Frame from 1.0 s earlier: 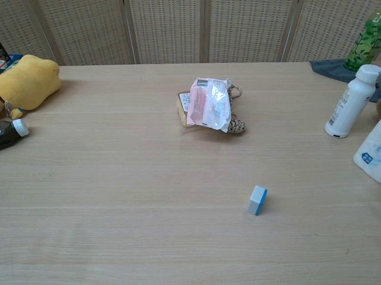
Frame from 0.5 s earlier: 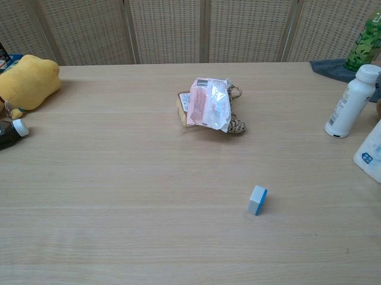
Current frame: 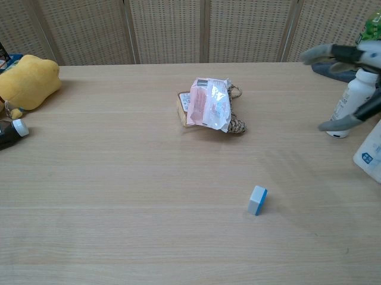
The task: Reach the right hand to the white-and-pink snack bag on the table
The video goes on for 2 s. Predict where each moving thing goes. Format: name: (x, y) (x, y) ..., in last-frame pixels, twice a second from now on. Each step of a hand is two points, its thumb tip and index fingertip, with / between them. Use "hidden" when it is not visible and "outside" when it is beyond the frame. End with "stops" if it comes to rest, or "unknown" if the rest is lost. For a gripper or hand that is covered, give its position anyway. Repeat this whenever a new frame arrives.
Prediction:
white-and-pink snack bag: (210, 104) (207, 102) (202, 98) (195, 97) (200, 103)
right robot hand: (320, 127)/(301, 58) (251, 130)/(238, 73) (216, 126)/(207, 78) (202, 126)/(195, 77) (204, 120)/(205, 95)

